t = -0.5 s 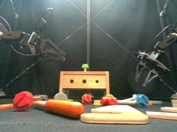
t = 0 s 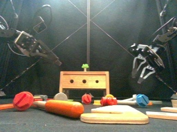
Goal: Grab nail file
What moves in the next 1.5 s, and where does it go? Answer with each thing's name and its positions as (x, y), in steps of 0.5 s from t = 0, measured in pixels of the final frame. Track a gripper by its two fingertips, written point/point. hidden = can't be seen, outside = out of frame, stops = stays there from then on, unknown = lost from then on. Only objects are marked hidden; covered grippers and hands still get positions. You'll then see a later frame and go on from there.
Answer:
orange-handled toy file: (58, 108) (58, 108) (58, 108) (64, 107)
left gripper: (59, 65)/(61, 63) (39, 70)/(55, 74) (47, 87)/(67, 86) (53, 105)/(69, 100)
right gripper: (133, 78)/(139, 83) (134, 82)/(140, 87) (131, 80)/(137, 86) (131, 82)/(137, 87)

